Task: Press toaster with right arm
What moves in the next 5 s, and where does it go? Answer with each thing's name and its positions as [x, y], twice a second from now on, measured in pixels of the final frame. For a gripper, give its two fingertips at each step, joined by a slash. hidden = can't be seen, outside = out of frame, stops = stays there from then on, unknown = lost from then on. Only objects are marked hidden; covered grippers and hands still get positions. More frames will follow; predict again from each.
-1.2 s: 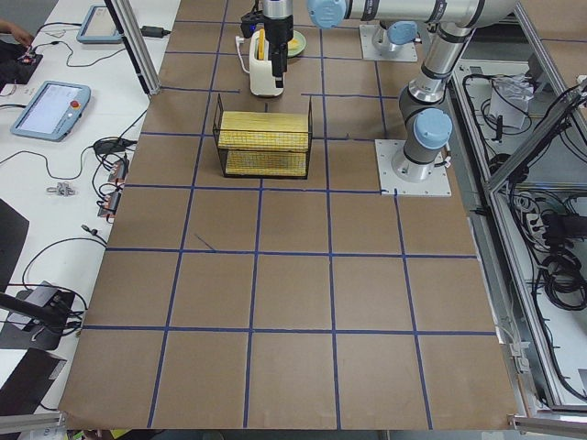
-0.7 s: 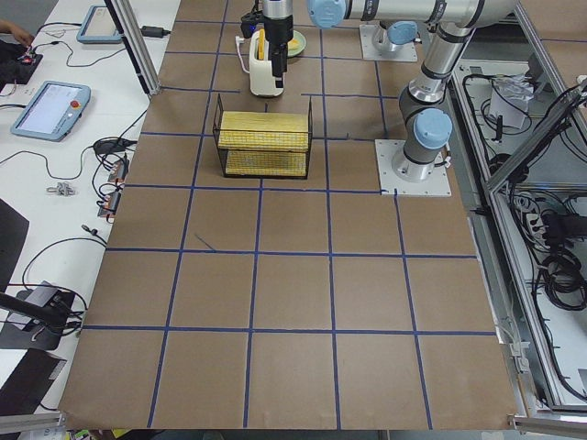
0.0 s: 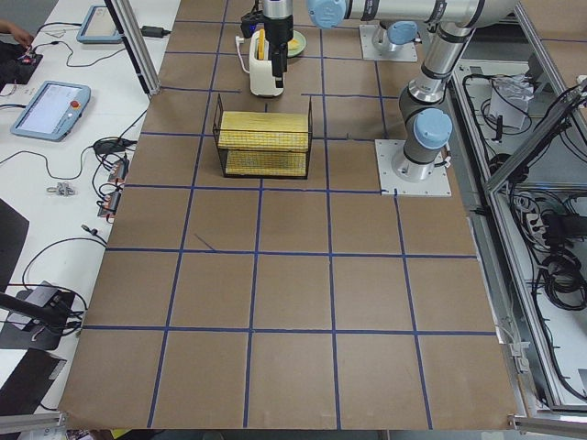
left gripper: [267, 42]/[271, 42] [267, 43]/[270, 43] [266, 44]/[270, 44] [266, 46]/[270, 46] [266, 48]/[270, 48] [266, 51]/[270, 51] [266, 53]/[270, 53] stops

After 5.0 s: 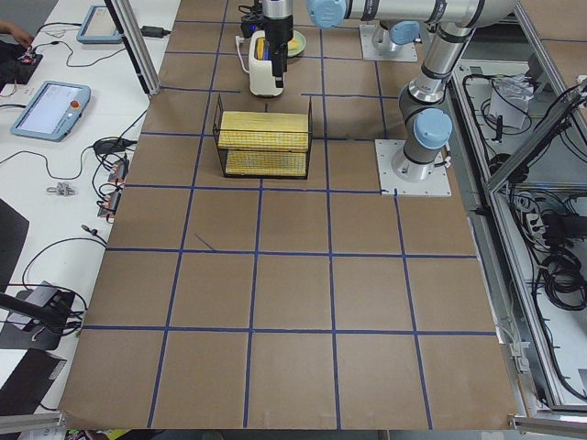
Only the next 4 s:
left gripper: [266, 58]/[270, 58] [266, 51]/[270, 51] [266, 47]/[270, 47] [266, 44]/[270, 44] stops

